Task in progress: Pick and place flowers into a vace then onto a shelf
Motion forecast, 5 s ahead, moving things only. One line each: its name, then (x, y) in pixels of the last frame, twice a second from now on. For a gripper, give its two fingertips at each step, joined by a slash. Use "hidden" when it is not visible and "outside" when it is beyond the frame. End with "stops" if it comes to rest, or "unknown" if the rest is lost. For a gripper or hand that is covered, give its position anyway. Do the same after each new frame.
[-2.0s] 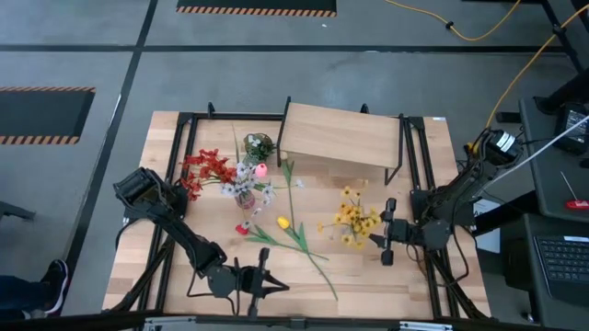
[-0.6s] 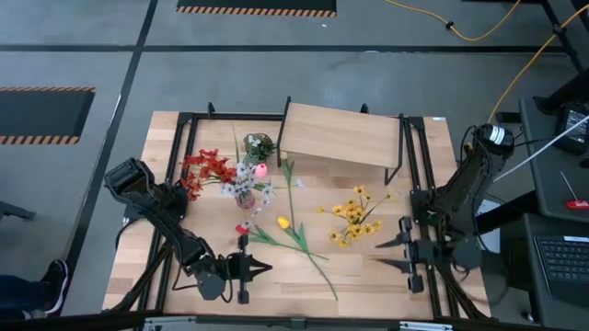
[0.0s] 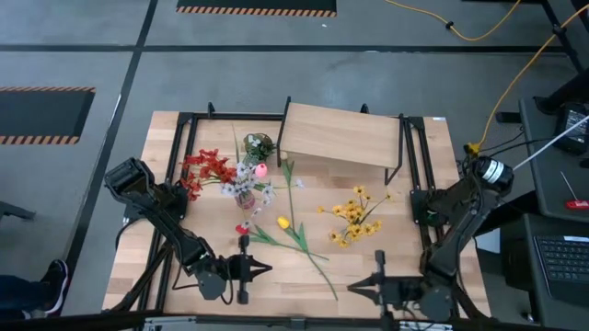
robot's left gripper: (273, 268)/(273, 268) (270, 264)/(270, 264) (267, 254)/(267, 255) (266, 255)/(266, 255) (265, 253)/(265, 254) (266, 251)/(266, 251) (283, 249)/(283, 250) (293, 245)/(293, 245) (294, 242)/(293, 244) (291, 236)/(287, 244) (293, 229)/(289, 238)
robot's right gripper: (347, 289)/(347, 287) (328, 278)/(328, 276) (327, 276)/(327, 275) (323, 271)/(323, 270) (320, 273)/(320, 272) (324, 270)/(324, 270) (328, 274)/(328, 273) stops

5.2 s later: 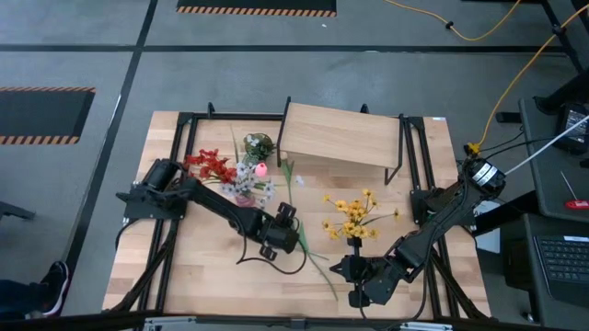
yellow tulip: (304, 249) (305, 249) (306, 248) (306, 248) (306, 249) (306, 249) (305, 253) (303, 258) (301, 264) stops
robot's left gripper: (292, 227)/(288, 235) (290, 225)/(287, 234) (293, 225)/(289, 233) (291, 233)/(287, 241) (294, 235)/(289, 243) (295, 232)/(292, 239) (293, 235)/(293, 236) (298, 239)/(298, 239) (299, 253)/(299, 253) (300, 258)/(300, 258) (303, 258)/(303, 258)
robot's right gripper: (331, 271)/(331, 270) (331, 271)/(331, 270) (331, 271)/(331, 270) (331, 271)/(331, 270) (331, 271)/(330, 270) (331, 271)/(330, 270) (330, 271)/(330, 270) (330, 271)/(330, 270) (331, 281)/(331, 280) (327, 286)/(326, 285) (320, 280)/(320, 272)

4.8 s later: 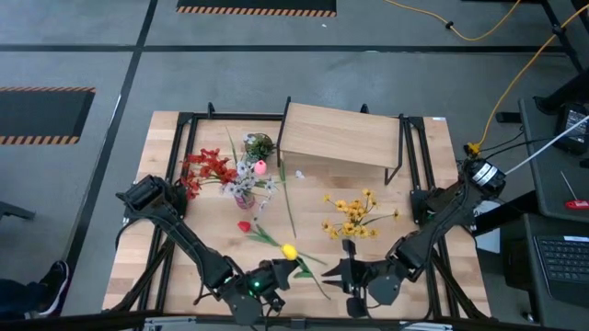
yellow tulip: (304, 268) (306, 263) (306, 263) (306, 263) (306, 263) (309, 260) (310, 260) (311, 263) (327, 272) (353, 276) (377, 261)
robot's left gripper: (303, 259)/(302, 259) (305, 252)/(305, 252) (305, 251)/(305, 251) (305, 253)/(305, 253) (305, 253)/(305, 253) (310, 249)/(310, 249) (310, 251)/(310, 251) (306, 262)/(305, 262) (297, 267)/(297, 269) (292, 275)/(292, 275) (299, 283)/(299, 283)
robot's right gripper: (323, 282)/(322, 277) (315, 280)/(315, 270) (316, 283)/(316, 274) (320, 282)/(320, 272) (316, 273)/(317, 263) (313, 268)/(314, 258) (314, 265)/(314, 264) (315, 267)/(315, 267) (318, 280)/(318, 280) (349, 270)/(349, 270) (364, 252)/(364, 252)

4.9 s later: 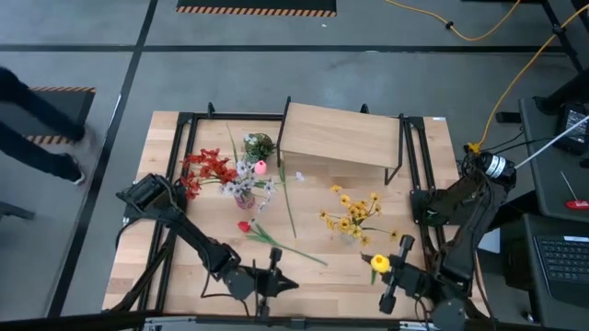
yellow tulip: (376, 268) (380, 234) (374, 227) (370, 221) (370, 219) (372, 222) (372, 225) (370, 229) (365, 228) (360, 227) (356, 230)
robot's right gripper: (363, 257)/(363, 257) (366, 231)/(366, 231) (361, 224)/(361, 224) (359, 222)/(359, 222) (359, 221)/(359, 221) (354, 231)/(357, 225) (355, 231)/(358, 224) (356, 229)/(356, 229) (353, 226)/(353, 226) stops

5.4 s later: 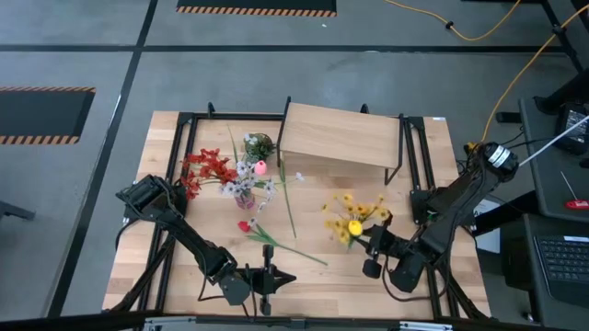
yellow tulip: (353, 233) (355, 233) (359, 230) (354, 238) (352, 245) stops
robot's left gripper: (297, 277)/(296, 277) (296, 280)/(296, 280) (296, 279)/(296, 280) (295, 277)/(295, 278) (294, 261)/(294, 261) (297, 265)/(297, 265) (293, 257)/(293, 257) (293, 232)/(294, 232) (293, 229)/(295, 231) (291, 226)/(300, 229) (289, 226)/(297, 228)
robot's right gripper: (350, 236)/(352, 232) (354, 240)/(356, 231) (363, 236)/(365, 228) (370, 243)/(371, 234) (377, 247)/(377, 241) (374, 243)/(374, 242) (373, 236)/(373, 235) stops

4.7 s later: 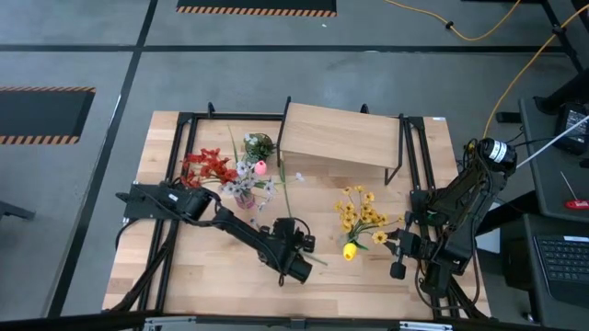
white tulip: (285, 188) (291, 188) (297, 188) (301, 197) (305, 209) (313, 206) (323, 196) (337, 201) (349, 212) (346, 227) (354, 253)
robot's left gripper: (290, 225)/(299, 227) (288, 227)/(294, 229) (284, 230)/(286, 231) (281, 241)/(281, 241) (286, 251)/(286, 251) (287, 257)/(287, 257) (296, 244)/(297, 244) (305, 242)/(305, 242) (304, 251)/(304, 251) (296, 268)/(296, 268) (297, 281)/(297, 281)
robot's right gripper: (373, 237)/(373, 236) (373, 237)/(373, 236) (373, 238)/(373, 236) (373, 238)/(373, 236) (373, 238)/(373, 236) (373, 238)/(373, 237) (372, 241)/(372, 239) (371, 241)/(372, 240) (368, 256)/(368, 255) (362, 276)/(362, 274) (350, 284)/(349, 280)

